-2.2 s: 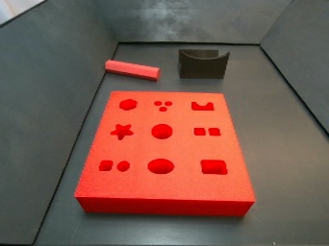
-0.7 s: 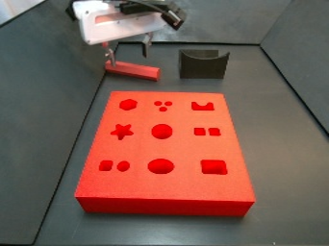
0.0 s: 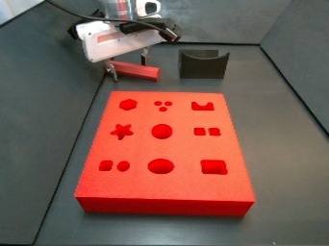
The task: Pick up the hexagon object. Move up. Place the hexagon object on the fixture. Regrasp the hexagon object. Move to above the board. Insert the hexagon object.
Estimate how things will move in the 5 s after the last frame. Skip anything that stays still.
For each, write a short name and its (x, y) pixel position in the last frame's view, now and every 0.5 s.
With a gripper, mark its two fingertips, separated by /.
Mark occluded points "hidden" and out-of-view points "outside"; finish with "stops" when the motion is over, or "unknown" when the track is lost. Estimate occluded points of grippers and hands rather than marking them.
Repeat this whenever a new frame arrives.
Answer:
red hexagonal peg: (133, 70) (131, 71) (130, 70) (130, 66) (129, 58) (127, 42) (127, 30) (132, 22) (137, 14) (146, 11) (161, 14)
gripper: (144, 70)/(119, 80) (138, 73)/(126, 78) (136, 74)/(124, 78) (136, 71)/(124, 76) (136, 60)/(124, 65) (135, 48)/(122, 52) (134, 30)/(120, 34) (131, 7)/(116, 11) (140, 10)/(124, 13) (156, 16)/(139, 17) (171, 19)/(154, 20)

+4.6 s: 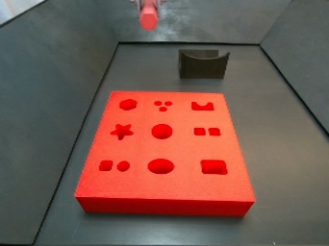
red hexagonal peg: (149, 12) (164, 14) (178, 7) (190, 1) (199, 4) (205, 15) (207, 35) (207, 49) (205, 51) stops
gripper: (159, 17)/(142, 17) (175, 19)/(158, 20) (188, 9)/(172, 10) (199, 6)/(183, 7) (212, 6)/(195, 7) (216, 15)/(201, 15) (214, 42)/(199, 42) (213, 57)/(199, 56) (223, 53)/(192, 53) (228, 31)/(195, 30) (236, 11)/(199, 9)

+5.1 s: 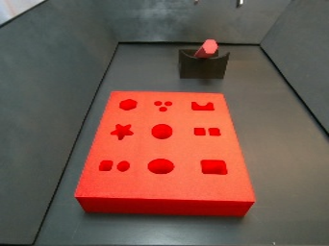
red hexagonal peg: (205, 51) (205, 51) (205, 51) (205, 51) (205, 51) (205, 51) (205, 51) (205, 51) (205, 51) hidden (213, 32)
gripper: (239, 6)/(201, 4) outside outside outside outside outside outside (233, 4)/(196, 3) (228, 33)/(194, 33) (223, 53)/(191, 53) (221, 40)/(206, 40)

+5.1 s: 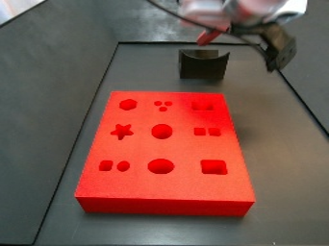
red hexagonal peg: (213, 32) (218, 9) hidden hidden hidden (156, 2) (146, 14) (134, 30) (129, 45) (124, 61) (120, 76)
gripper: (223, 33)/(208, 34) (234, 3)/(218, 3) outside outside outside outside outside (146, 2)/outside (140, 37)/(119, 32) (132, 55)/(113, 50) (130, 75)/(113, 69)

